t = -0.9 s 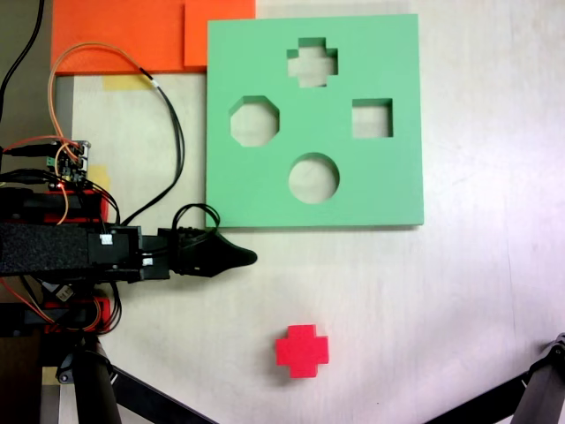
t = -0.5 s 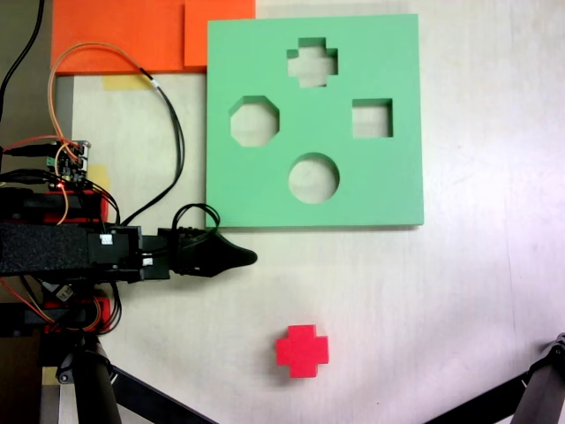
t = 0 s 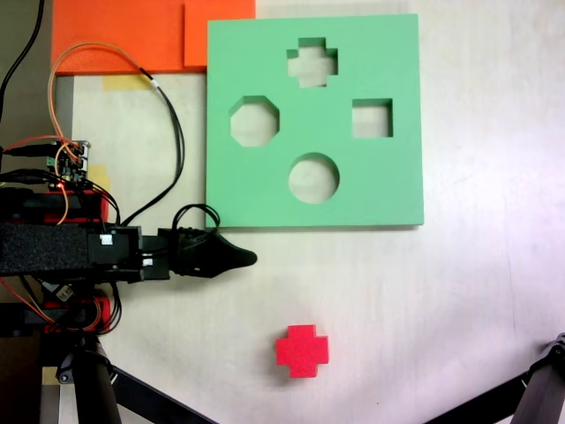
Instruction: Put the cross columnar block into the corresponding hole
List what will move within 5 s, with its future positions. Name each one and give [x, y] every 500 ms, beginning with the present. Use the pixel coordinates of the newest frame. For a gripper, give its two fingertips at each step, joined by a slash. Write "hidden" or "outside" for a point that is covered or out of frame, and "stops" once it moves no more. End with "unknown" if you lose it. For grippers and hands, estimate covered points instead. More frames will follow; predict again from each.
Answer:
red cross-shaped block: [302, 351] [302, 351] [302, 351] [302, 351] [302, 351] [303, 350] [307, 339] [317, 288] [305, 187] [302, 109] [307, 78]
black robot gripper: [256, 258]/[252, 257] [245, 308]/[242, 299] [256, 326]/[257, 315] [276, 376]/[283, 320] [293, 407]/[300, 322] [299, 395]/[304, 324] [301, 365]/[305, 313] [302, 315]/[308, 260] [288, 214]/[295, 160] [286, 137]/[293, 84] [292, 107]/[297, 55]

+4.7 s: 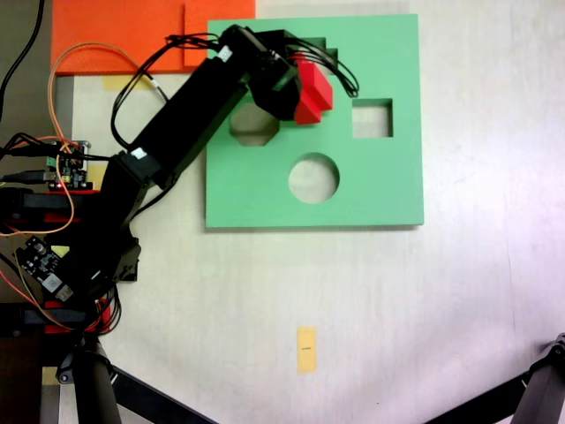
red cross-shaped block: [305, 89] [308, 71] [310, 52] stops
black robot gripper: [290, 117]/[297, 65] [292, 100]/[298, 48] [294, 82]/[298, 30] [299, 84]/[304, 31] [313, 92]/[314, 30] [313, 111]/[317, 45] [314, 168]/[308, 164] [294, 255]/[288, 252] [265, 255]/[261, 255] [258, 255]/[254, 255] [256, 255]/[252, 255]

